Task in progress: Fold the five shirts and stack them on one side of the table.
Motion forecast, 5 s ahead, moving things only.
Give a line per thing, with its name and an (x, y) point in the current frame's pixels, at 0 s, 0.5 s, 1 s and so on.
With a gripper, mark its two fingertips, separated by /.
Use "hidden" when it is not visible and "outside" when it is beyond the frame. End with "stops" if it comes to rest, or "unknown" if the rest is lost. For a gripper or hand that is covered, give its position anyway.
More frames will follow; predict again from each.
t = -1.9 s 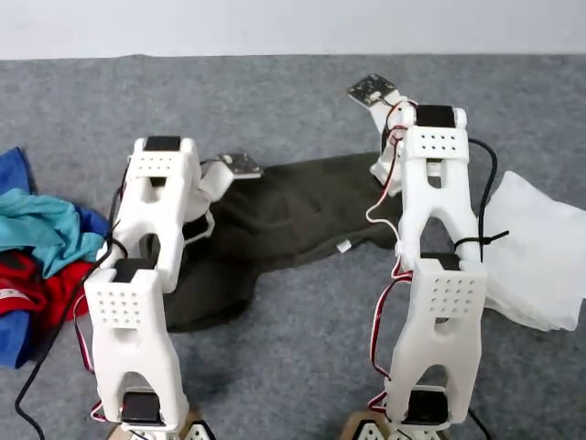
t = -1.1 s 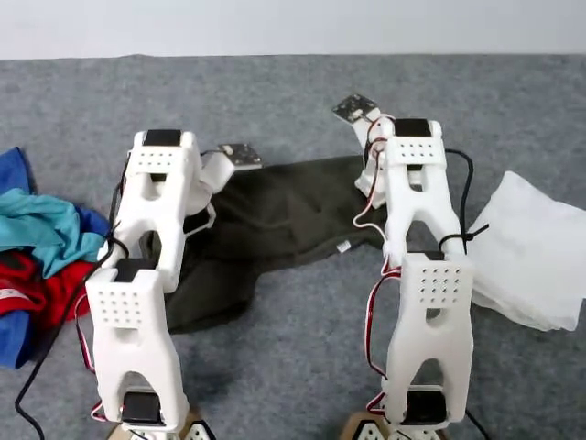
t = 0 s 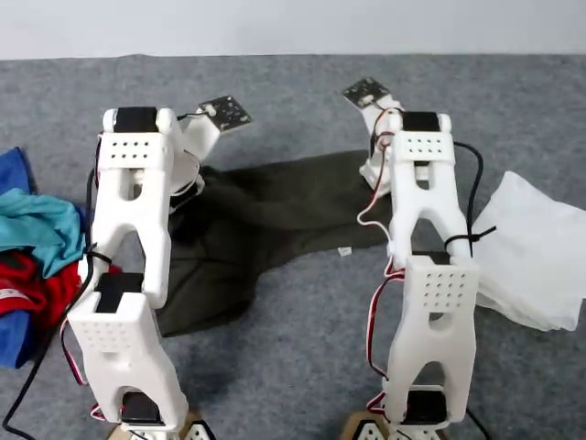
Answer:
dark olive T-shirt: (255, 226) (255, 219) (256, 205) (256, 190) (257, 202) (256, 219) (257, 223) stops
left gripper: (176, 213)/(170, 214) (173, 197)/(168, 199) (168, 168)/(163, 170) (161, 127)/(156, 129) (173, 167)/(168, 169) (171, 196)/(166, 198) (180, 234)/(174, 236) (186, 245)/(164, 228) (185, 248)/(162, 228) stops
right gripper: (388, 198)/(394, 198) (380, 180)/(386, 180) (384, 148)/(389, 148) (382, 129)/(387, 129) (389, 137)/(394, 137) (393, 183)/(398, 183) (400, 207)/(405, 207) (399, 218)/(414, 207) (386, 218)/(403, 205) (373, 218)/(391, 202) (370, 201)/(388, 185)

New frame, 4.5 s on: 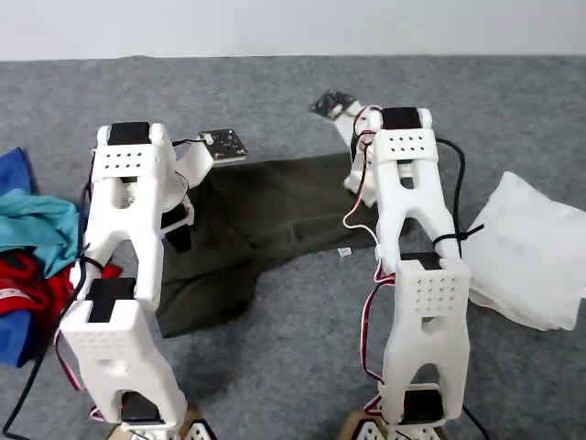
left gripper: (183, 251)/(160, 229) (183, 251)/(160, 229) (183, 251)/(160, 229) (182, 246)/(160, 225) (190, 258)/(167, 242) (84, 220)/(60, 213) outside outside outside (9, 258)/(0, 268) (16, 262)/(2, 271)
right gripper: (372, 218)/(390, 202) (370, 199)/(388, 183) (368, 181)/(385, 165) (362, 189)/(380, 174) (360, 216)/(379, 202) (306, 231)/(320, 216) (240, 249)/(254, 233) (238, 252)/(251, 235) (236, 269)/(246, 254) (233, 286)/(242, 274) (216, 275)/(224, 264)

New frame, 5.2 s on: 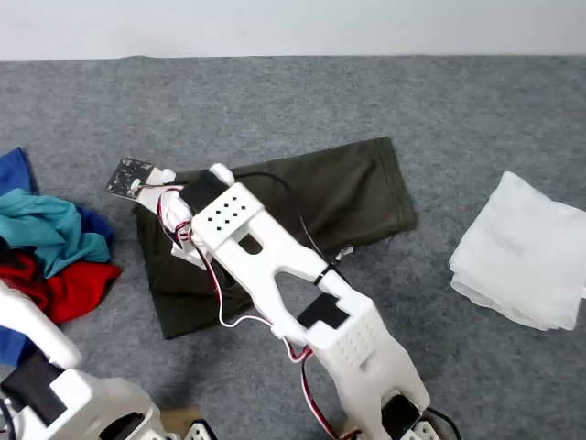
left gripper: (20, 265)/(4, 273) (20, 265)/(4, 273) (20, 265)/(4, 273) (20, 265)/(4, 273) (20, 265)/(4, 273) (20, 265)/(4, 273) (20, 265)/(4, 273) (20, 265)/(4, 273) (32, 252)/(12, 263) stops
right gripper: (204, 266)/(212, 254) (203, 267)/(211, 255) (197, 261)/(205, 249) (192, 255)/(199, 242) (196, 263)/(202, 252) (194, 258)/(199, 251) (186, 246)/(190, 240) (206, 252)/(212, 242) (210, 261)/(217, 249) (211, 262)/(216, 255) (203, 282)/(207, 276)

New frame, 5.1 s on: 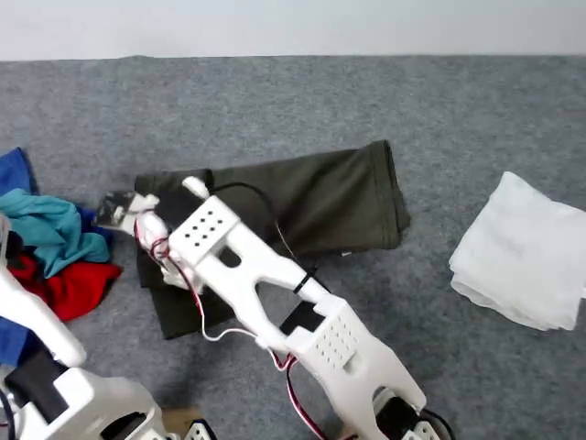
left gripper: (34, 251)/(14, 262) outside outside outside outside outside (65, 241)/(46, 240) (153, 285)/(144, 263) (185, 292)/(179, 265) (201, 291)/(196, 265) (211, 296)/(207, 272)
right gripper: (201, 287)/(205, 281) (212, 301)/(216, 295) (186, 281)/(193, 270) (180, 272)/(187, 260) (190, 253)/(199, 240) (225, 221)/(235, 208) (294, 198)/(307, 187) (417, 190)/(433, 184) (462, 199)/(479, 197) (483, 211)/(500, 211) (483, 211)/(500, 211)

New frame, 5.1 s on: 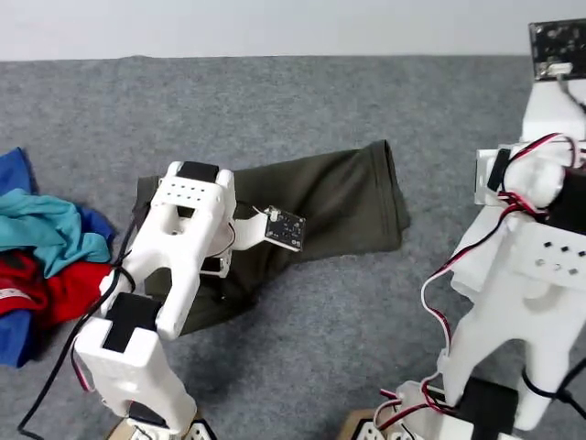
left gripper: (212, 297)/(209, 273) (209, 271)/(206, 266) (218, 235)/(215, 229) (224, 233)/(208, 216) (215, 248)/(205, 225) (217, 259)/(211, 234) (241, 254)/(236, 235) (239, 259)/(235, 250) (217, 282)/(210, 263) (197, 320)/(187, 293) (199, 315)/(192, 298)

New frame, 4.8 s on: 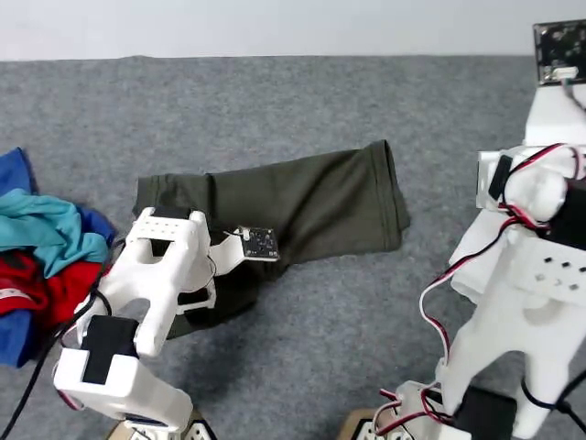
dark olive T-shirt: (259, 228) (262, 226) (266, 222) (270, 218) (274, 214) stops
left gripper: (198, 323)/(189, 301) (202, 304)/(196, 294) (207, 283)/(201, 274) (214, 259)/(202, 245) (217, 239)/(201, 221) (206, 233)/(189, 214) (195, 227)/(177, 207) (174, 210)/(154, 197) (139, 188)/(116, 189) (103, 212)/(83, 215) (68, 235)/(51, 242)
right gripper: (485, 214)/(502, 214) (485, 214)/(502, 214) (485, 214)/(502, 214) (485, 214)/(502, 214) (485, 215)/(502, 215) (485, 215)/(502, 215) (485, 216)/(502, 216) (466, 217)/(483, 216) (423, 217)/(443, 213) (402, 210)/(426, 207) (381, 203)/(408, 201)

